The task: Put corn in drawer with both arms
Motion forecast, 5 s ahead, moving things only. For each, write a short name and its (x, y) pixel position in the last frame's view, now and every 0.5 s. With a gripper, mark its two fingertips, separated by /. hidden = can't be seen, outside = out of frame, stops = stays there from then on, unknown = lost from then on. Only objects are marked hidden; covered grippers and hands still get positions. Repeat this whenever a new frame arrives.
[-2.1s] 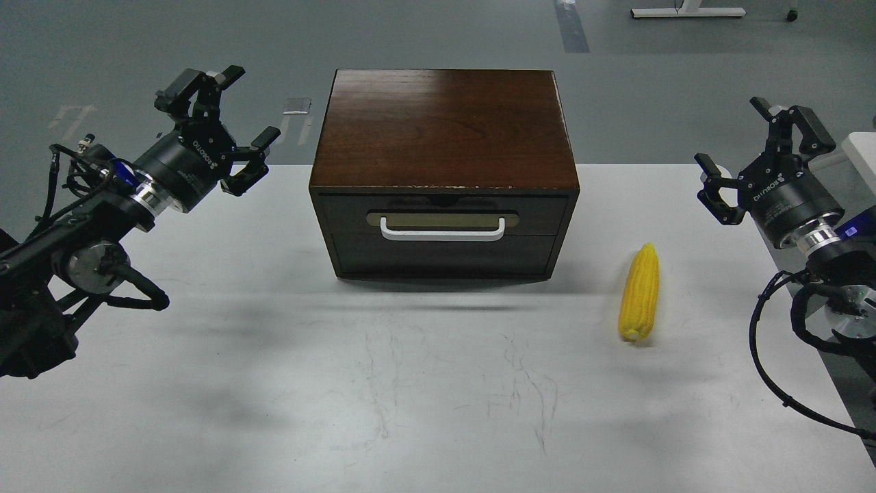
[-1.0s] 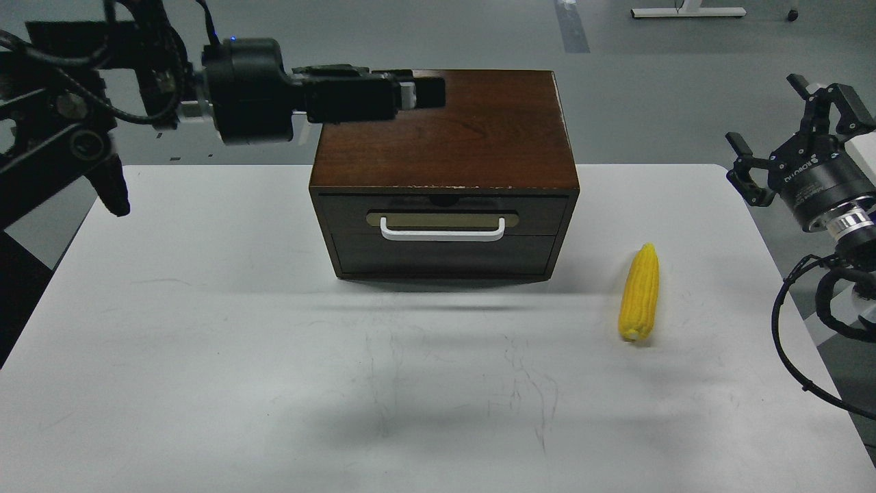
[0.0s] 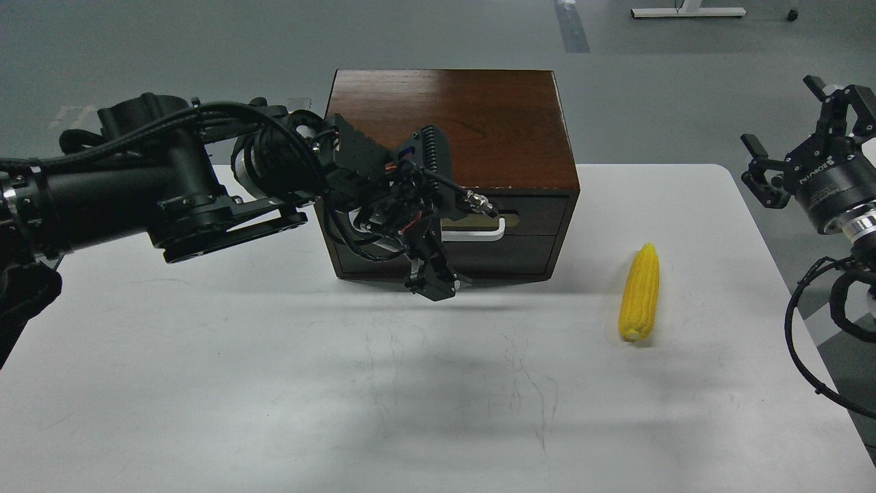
wooden drawer with white handle: (443, 215) (443, 215) (443, 216) (443, 221) (446, 235) stops
robot's left gripper: (464, 277)/(456, 216) (453, 285)/(446, 225) (449, 288)/(442, 230) (454, 312)/(452, 251) (470, 346)/(478, 281) (477, 332)/(485, 263) (547, 117)/(507, 82) outside/(336, 40) (221, 35)/(258, 94) (232, 35)/(270, 93) (232, 29)/(271, 88)
robot's right gripper: (811, 79)/(750, 132) (811, 81)/(751, 134) (812, 81)/(751, 134) (813, 81)/(752, 134) (816, 83)/(755, 135) (819, 82)/(757, 135) (844, 72)/(781, 129) (801, 92)/(762, 151) (743, 161)/(758, 198) (690, 244)/(734, 249) (643, 279)/(687, 285)

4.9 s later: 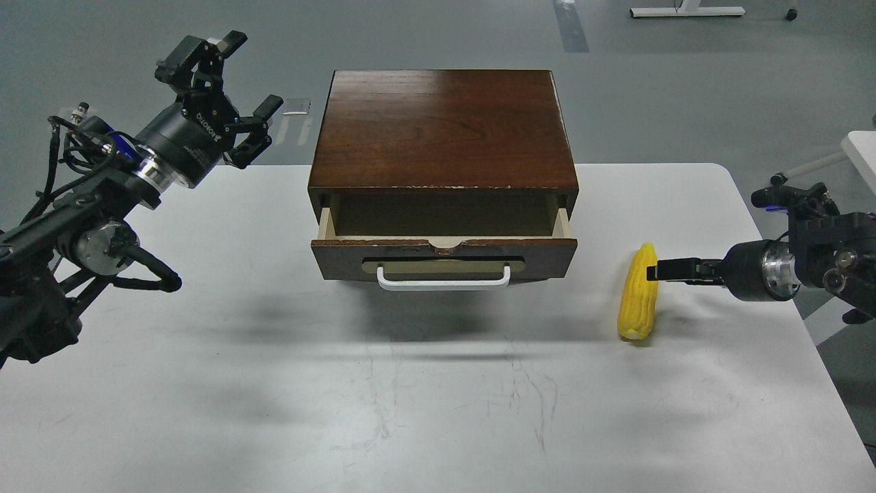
yellow corn cob: (639, 293) (639, 293) (629, 216) (615, 111) (552, 58) (485, 164) (462, 202) stops
robot's left gripper: (232, 29)/(271, 88) (232, 30)/(271, 89) (231, 29)/(269, 88) (232, 24)/(271, 84) (231, 22)/(270, 82) (226, 19)/(266, 79) stops
robot's right gripper: (650, 273)/(695, 279) (621, 283)/(663, 292) (630, 294)/(630, 294) (656, 186)/(656, 186) (510, 83)/(510, 83) (473, 210)/(473, 210) (481, 209)/(481, 209) (480, 216)/(480, 216) (480, 221)/(480, 217) (479, 229)/(480, 208) (479, 232)/(480, 204)

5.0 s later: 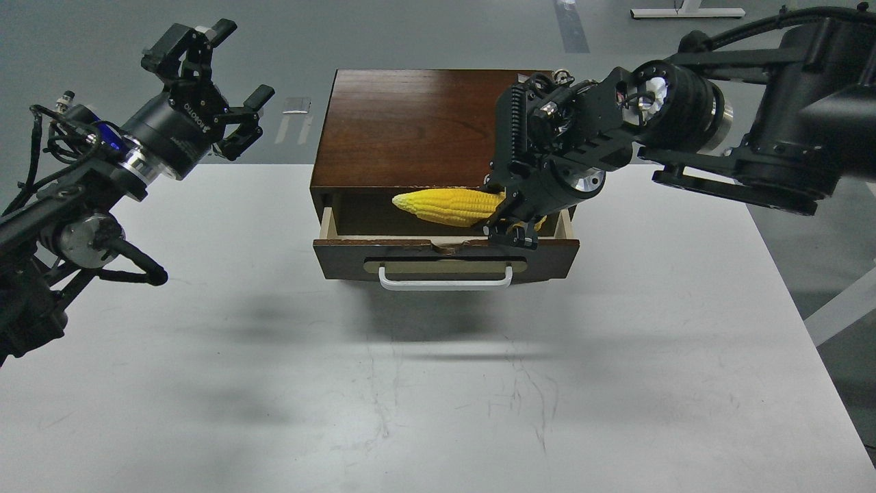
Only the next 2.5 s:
yellow corn cob: (465, 208) (466, 207) (456, 220) (436, 198) (419, 186) (427, 192)
robot's right gripper: (479, 232)/(480, 203) (481, 235)/(482, 198) (481, 237)/(482, 195) (469, 206)/(476, 159) (500, 37)/(541, 29) outside/(668, 28)

